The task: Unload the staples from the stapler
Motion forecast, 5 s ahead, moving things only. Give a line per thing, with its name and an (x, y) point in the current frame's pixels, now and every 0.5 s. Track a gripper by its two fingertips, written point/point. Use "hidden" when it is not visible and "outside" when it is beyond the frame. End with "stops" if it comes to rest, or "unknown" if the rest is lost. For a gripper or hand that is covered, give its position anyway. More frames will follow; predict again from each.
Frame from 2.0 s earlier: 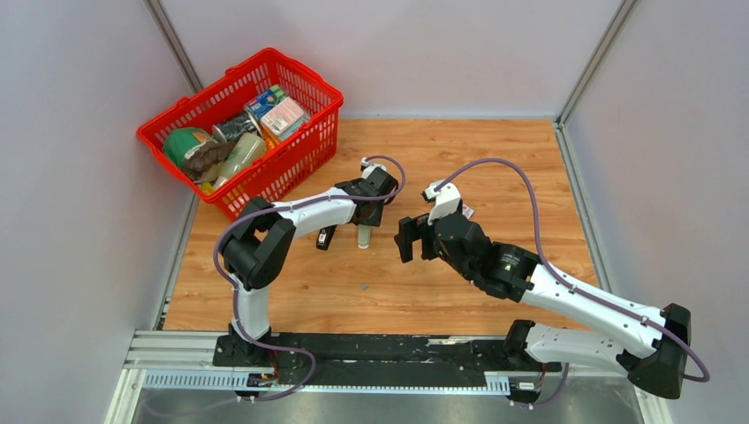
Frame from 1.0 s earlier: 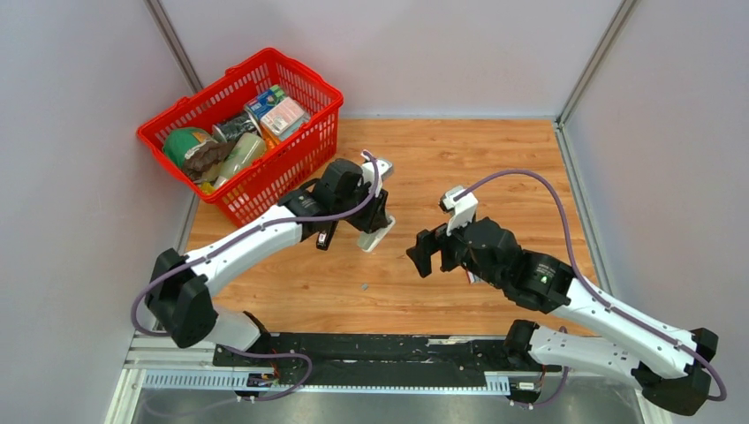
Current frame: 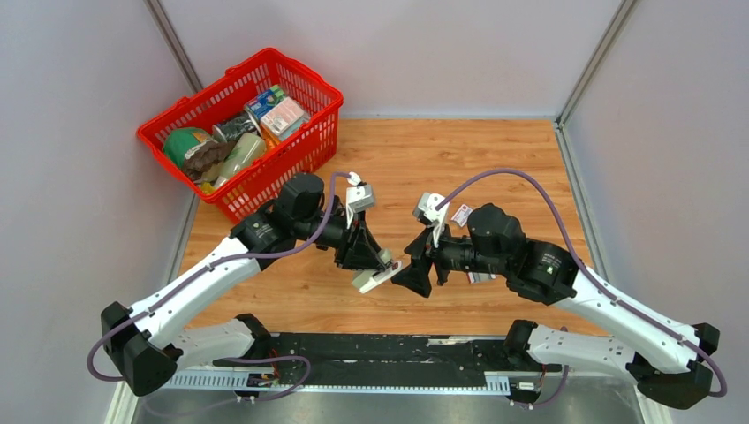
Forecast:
grey and white stapler: (376, 274) (374, 278) (373, 282) (368, 285) (364, 286) (361, 286) (358, 286) (353, 290) (354, 287) (359, 280) (362, 253)
robot's left gripper: (385, 259)/(386, 267) (385, 266)/(384, 274) (384, 269)/(383, 278) (379, 272)/(378, 282) (377, 269)/(377, 278) (376, 268)/(376, 277) (373, 268)/(374, 278) (369, 273)/(370, 282) (372, 251)/(374, 260) (373, 244)/(376, 253) (368, 219)/(373, 228)
robot's right gripper: (392, 278)/(404, 251) (387, 278)/(395, 257) (385, 275)/(388, 267) (381, 280)/(382, 278) (379, 281)/(379, 280) (378, 283)/(378, 281) (373, 286)/(374, 285) (368, 293)/(368, 291) (366, 326)/(366, 325) (372, 320)/(372, 317) (392, 322)/(402, 300)

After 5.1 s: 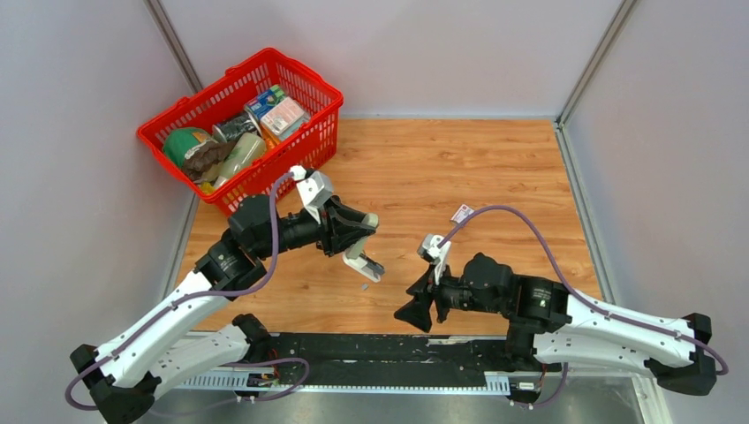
grey and white stapler: (363, 248) (363, 246) (363, 244) (363, 243) (359, 254) (357, 257) (356, 255) (358, 238) (357, 230) (359, 227) (362, 226)
robot's left gripper: (369, 217)/(374, 226) (371, 208)/(377, 214) (367, 206)/(375, 211) (365, 209)/(373, 212) (367, 216)/(375, 219) (370, 223)/(378, 226) (369, 217)/(377, 220) (364, 205)/(372, 209) (359, 193)/(367, 198) stops
robot's right gripper: (395, 314)/(406, 293) (404, 251)/(404, 251) (380, 240)/(380, 240) (366, 249)/(366, 249) (360, 264)/(360, 264) (356, 271)/(356, 271) (358, 267)/(358, 267) (381, 258)/(381, 258) (372, 287)/(372, 287) (356, 275)/(356, 275) (374, 252)/(374, 252)

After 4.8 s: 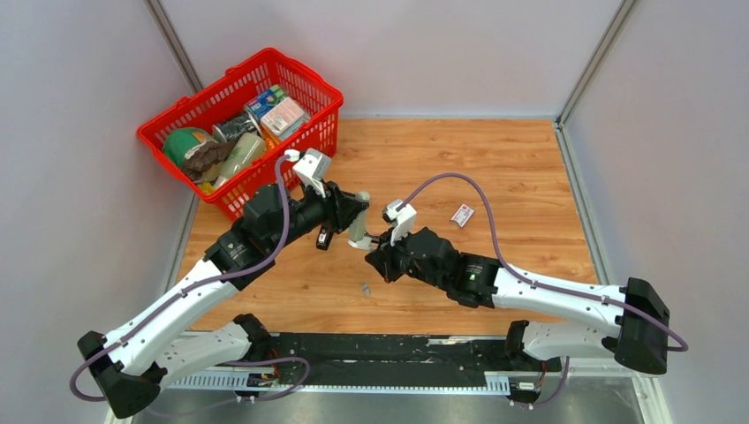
grey and white stapler: (362, 226) (364, 227) (365, 228) (366, 232) (366, 234) (365, 232) (364, 231) (366, 227) (370, 227) (380, 239) (390, 251)
robot's left gripper: (359, 197)/(367, 202) (356, 199)/(363, 203) (357, 200)/(364, 205) (361, 203)/(369, 208) (361, 205)/(368, 210) (360, 204)/(367, 209) (359, 202)/(366, 207) (360, 202)/(367, 207) (364, 208)/(371, 213) (384, 221)/(389, 227) (394, 231)/(395, 239)
robot's right gripper: (366, 256)/(366, 256) (382, 250)/(382, 250) (388, 253)/(388, 253) (387, 237)/(387, 237) (382, 230)/(382, 230) (401, 253)/(401, 253) (379, 266)/(379, 266) (377, 239)/(377, 239) (391, 225)/(391, 225) (405, 228)/(405, 228) (407, 246)/(407, 246)

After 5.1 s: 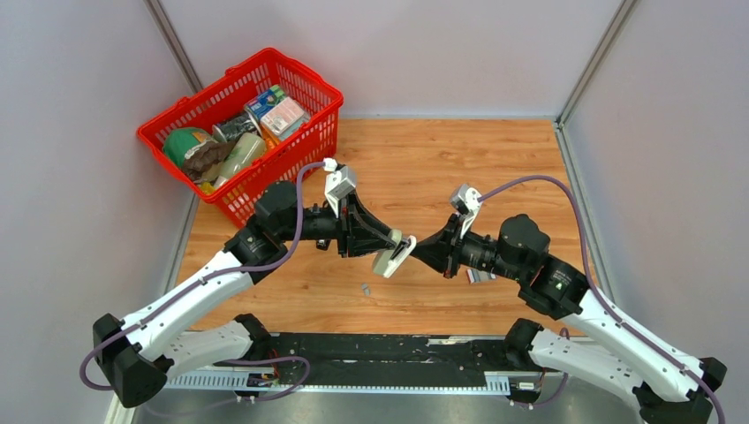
grey and white stapler: (393, 254) (388, 255) (391, 252) (397, 247) (396, 231) (368, 209) (361, 209) stops
robot's left gripper: (395, 235)/(396, 243) (398, 239)/(398, 248) (406, 240)/(406, 249) (410, 236)/(410, 246) (399, 210)/(404, 218) (368, 190)/(376, 193) (359, 196)/(367, 198) (352, 195)/(373, 200) (351, 188)/(376, 194) (363, 222)/(386, 233) (359, 239)/(379, 252)
robot's right gripper: (407, 250)/(407, 250) (399, 256)/(399, 256) (398, 256)/(398, 256) (405, 253)/(405, 253) (420, 240)/(420, 240) (421, 245)/(421, 245) (417, 246)/(417, 246) (415, 248)/(419, 246) (425, 248)/(454, 242) (477, 243)/(506, 255) (486, 251)/(511, 270)

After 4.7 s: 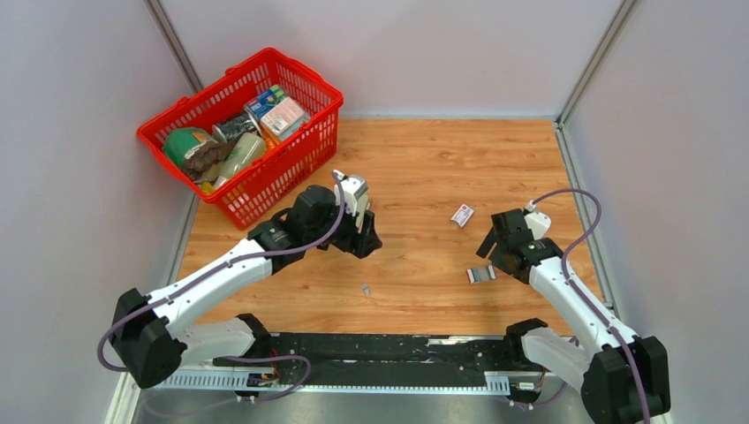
small tray of staples: (481, 274) (481, 274) (481, 274) (467, 275) (457, 275) (448, 274) (439, 273) (438, 273) hidden hidden hidden
robot's left gripper: (359, 230)/(381, 243) (360, 242)/(380, 256) (363, 244)/(383, 257) (364, 245)/(383, 259) (363, 245)/(383, 259) (362, 244)/(382, 258) (351, 237)/(373, 251) (308, 217)/(336, 231) (271, 225)/(302, 238) stops
robot's right gripper: (486, 253)/(513, 269) (483, 254)/(506, 273) (479, 255)/(500, 274) (464, 251)/(484, 272) (443, 260)/(464, 280) (432, 255)/(452, 274) (444, 235)/(468, 248) (394, 261)/(420, 257) (353, 285)/(375, 273) (359, 293)/(378, 286) (361, 292)/(376, 288)

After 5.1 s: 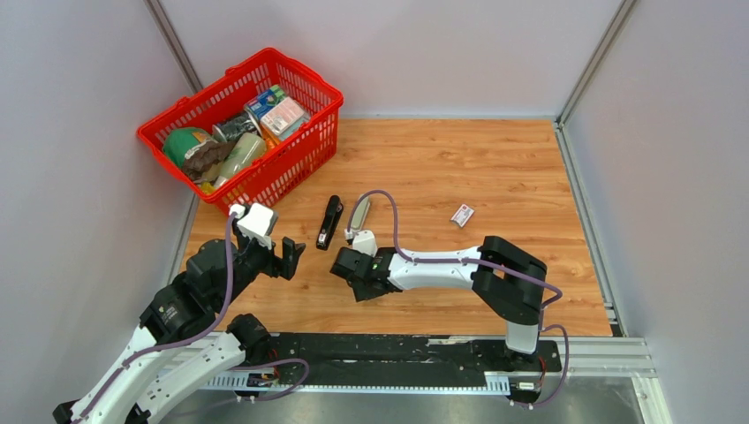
robot's right gripper: (362, 292)/(375, 288) (365, 293)/(370, 291) (372, 291)/(375, 290) (414, 274)/(417, 273) (438, 273)/(441, 273) (438, 267)/(441, 267) (438, 267)/(441, 268) (438, 268)/(442, 269) (436, 268)/(444, 268) (404, 266)/(419, 265) (378, 285)/(383, 285)

